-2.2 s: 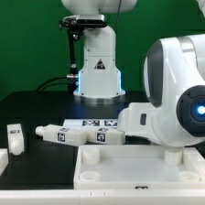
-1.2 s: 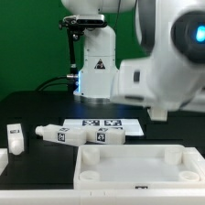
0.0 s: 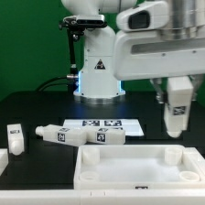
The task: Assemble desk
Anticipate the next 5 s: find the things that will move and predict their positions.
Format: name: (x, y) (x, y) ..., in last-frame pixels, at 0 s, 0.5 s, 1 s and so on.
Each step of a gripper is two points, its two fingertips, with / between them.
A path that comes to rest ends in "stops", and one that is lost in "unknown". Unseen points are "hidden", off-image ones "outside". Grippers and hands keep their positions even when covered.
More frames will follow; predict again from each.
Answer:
white desk leg: (178, 106) (191, 113) (197, 119) (193, 128) (191, 136) (192, 139) (194, 143) (196, 144) stops
gripper: (171, 102)/(189, 100) (178, 103)/(197, 101) (188, 111)/outside (176, 123)/(193, 123) (180, 127)/(197, 126) (182, 130)/(199, 129) (186, 136)/(202, 135) (176, 137)/outside (179, 124)/outside (185, 124)/outside (192, 122)/outside

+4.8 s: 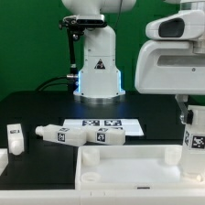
white desk leg: (196, 144) (197, 144) (198, 145) (197, 146) (200, 147) (201, 147) (200, 147) (198, 147) (196, 148) (198, 148) (198, 148)
gripper: (190, 123)/outside (189, 121)/outside (193, 118)/outside (190, 122)/(196, 127) (190, 121)/outside (183, 123)/outside (180, 127)/outside (189, 127)/outside (189, 128)/(201, 132) (199, 128)/outside (187, 127)/outside

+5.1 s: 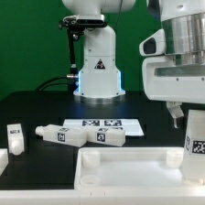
white desk leg: (198, 148) (198, 148) (196, 148) (193, 148) (193, 148) (195, 149) (194, 149) (193, 149) (194, 150) stops
gripper: (185, 128)/outside (176, 132)/outside (185, 131)/outside (190, 130)/(200, 134) (189, 129)/(202, 133) (175, 129)/outside (170, 129)/outside (183, 128)/(203, 128) (186, 126)/(199, 130) (191, 125)/(197, 130) (181, 123)/outside

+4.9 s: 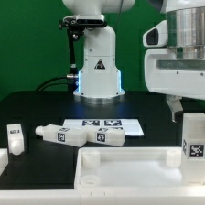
gripper: (183, 122)/outside (177, 124)/outside (180, 130)/outside (190, 128)/outside (196, 129)/outside (185, 128)/outside (180, 129)/outside (174, 131)/outside (185, 131)/(203, 131) (188, 129)/(199, 133) (193, 128)/(196, 133)

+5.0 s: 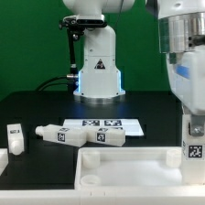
white desk leg: (194, 152) (195, 152) (195, 152) (195, 152) (193, 152) (193, 152) (193, 152) (189, 152) stops
white desk top: (138, 171) (138, 171) (138, 171) (138, 171) (138, 171) (137, 171) (137, 169) (134, 169) stops
gripper: (193, 128)/(196, 133) (188, 127)/(203, 135) (182, 129)/outside (172, 134)/outside (184, 134)/(203, 136) (189, 130)/(198, 135) (195, 131)/(198, 136) (197, 132)/(197, 139) (203, 112)/outside (202, 113)/outside (172, 96)/(185, 100)

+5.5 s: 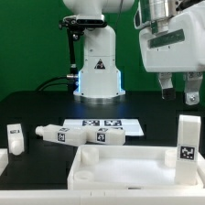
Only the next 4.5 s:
gripper: (171, 99)/(189, 102) (172, 100)/(187, 102) (141, 113)/(146, 117) (140, 118)/(143, 123) (110, 124)/(107, 129) (112, 122)/(105, 127) (119, 111)/(109, 113) (128, 115)/(119, 120) (127, 130)/(119, 137) (125, 134)/(116, 142)

